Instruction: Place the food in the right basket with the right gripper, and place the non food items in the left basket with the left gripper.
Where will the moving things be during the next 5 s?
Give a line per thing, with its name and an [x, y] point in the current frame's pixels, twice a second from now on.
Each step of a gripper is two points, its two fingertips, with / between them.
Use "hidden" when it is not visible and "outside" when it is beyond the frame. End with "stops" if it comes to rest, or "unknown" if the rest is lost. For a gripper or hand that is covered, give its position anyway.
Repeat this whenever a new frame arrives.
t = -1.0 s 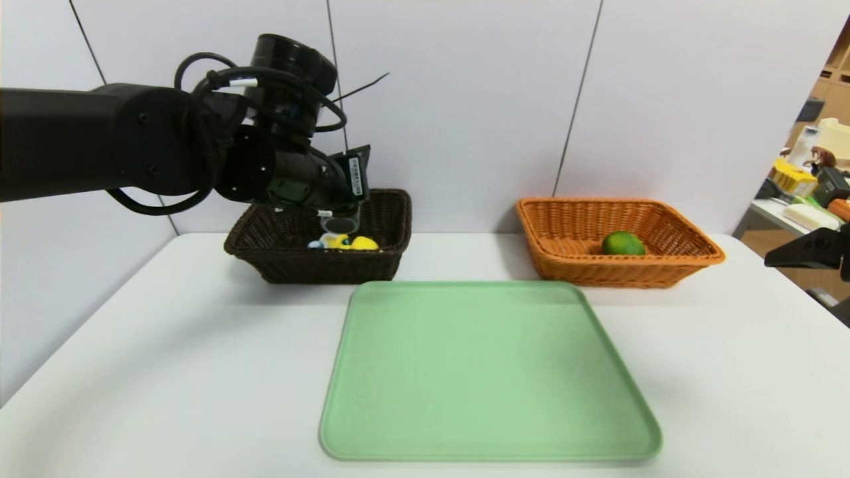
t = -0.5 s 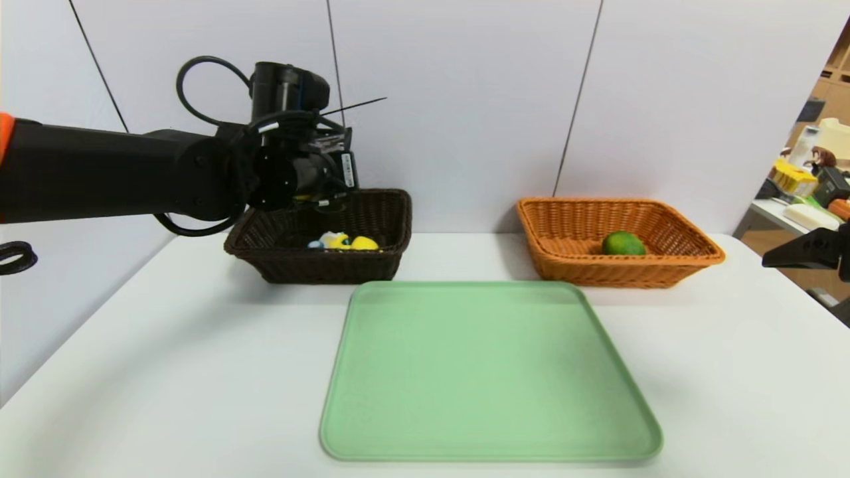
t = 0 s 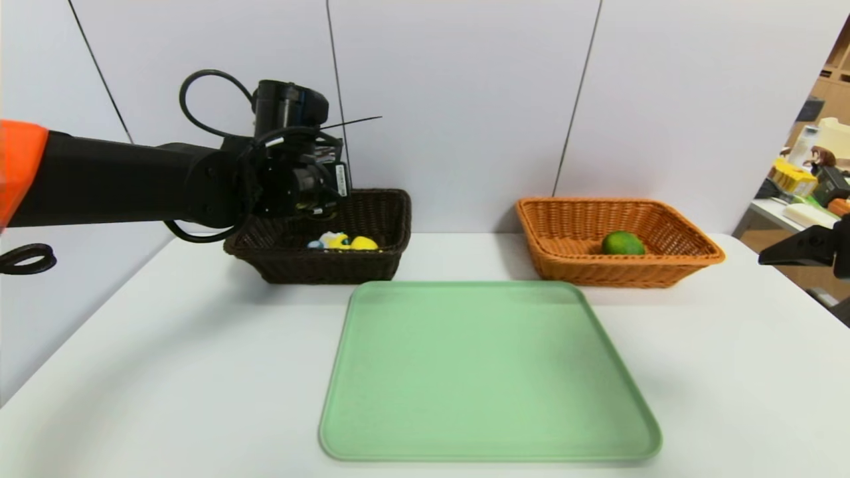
black cosmetic tube: [327, 202] [332, 211] [337, 221] [341, 228] stops
robot's left gripper: [308, 183]/[332, 180] [301, 190]/[339, 186] [293, 193]/[344, 189] [267, 198]/[329, 196] [228, 193]/[303, 198] [178, 191]/[264, 197] [88, 223]/[189, 225] outside/[110, 249] outside/[73, 296] outside/[34, 349] outside
robot's right gripper: [764, 263]/outside [761, 250]/outside [755, 240]/outside [748, 231]/[848, 246] [743, 247]/[837, 235] [744, 268]/[834, 247] [799, 303]/outside outside outside outside outside

